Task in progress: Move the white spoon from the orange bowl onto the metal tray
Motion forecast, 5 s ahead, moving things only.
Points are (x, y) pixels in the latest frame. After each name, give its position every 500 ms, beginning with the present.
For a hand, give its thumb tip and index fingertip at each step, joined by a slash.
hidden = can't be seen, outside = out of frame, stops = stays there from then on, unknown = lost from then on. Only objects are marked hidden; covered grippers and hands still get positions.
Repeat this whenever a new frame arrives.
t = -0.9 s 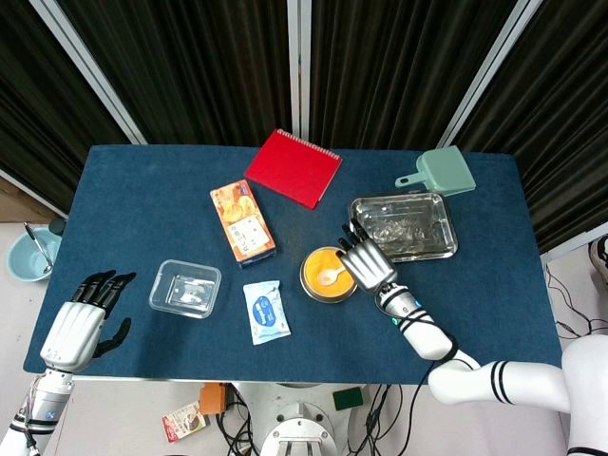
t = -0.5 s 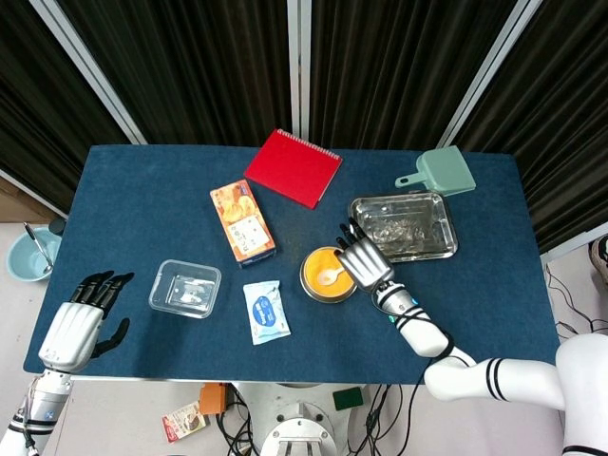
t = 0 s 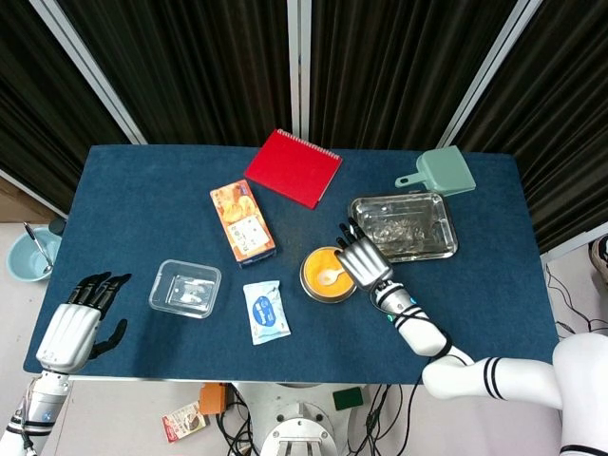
white plastic spoon: (340, 271) (339, 271) (341, 269) (349, 254) (349, 251) (336, 259) (343, 257) (350, 252) (346, 249) (337, 254) (338, 258)
right robot hand: (345, 267)/(335, 252) (344, 267)/(333, 253) (346, 264)/(334, 250) (352, 251)/(334, 241) (351, 250)/(333, 239) (340, 256)/(324, 247) (348, 253)/(332, 243) (355, 249)/(338, 239) (351, 248)/(337, 241) (341, 256)/(331, 246) (342, 259)/(325, 246)

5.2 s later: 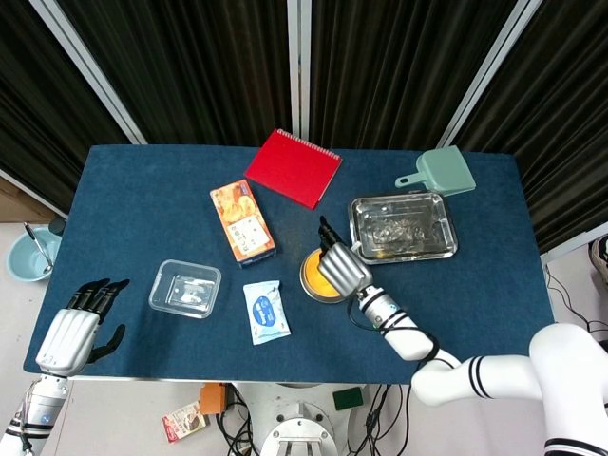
white plastic spoon: (340, 256) (347, 250) (349, 246) (334, 248) (329, 251) (326, 254) (331, 253) (341, 245) (367, 240) (403, 230) (397, 237)
right robot hand: (345, 256)/(325, 247) (351, 248)/(335, 237) (353, 244)/(333, 237) (339, 249)/(330, 245) (335, 252)/(326, 248) (331, 254)/(322, 250) (335, 254)/(327, 250) (344, 251)/(336, 245) (372, 241)/(361, 228) (407, 229)/(404, 212) (402, 235)/(398, 215)

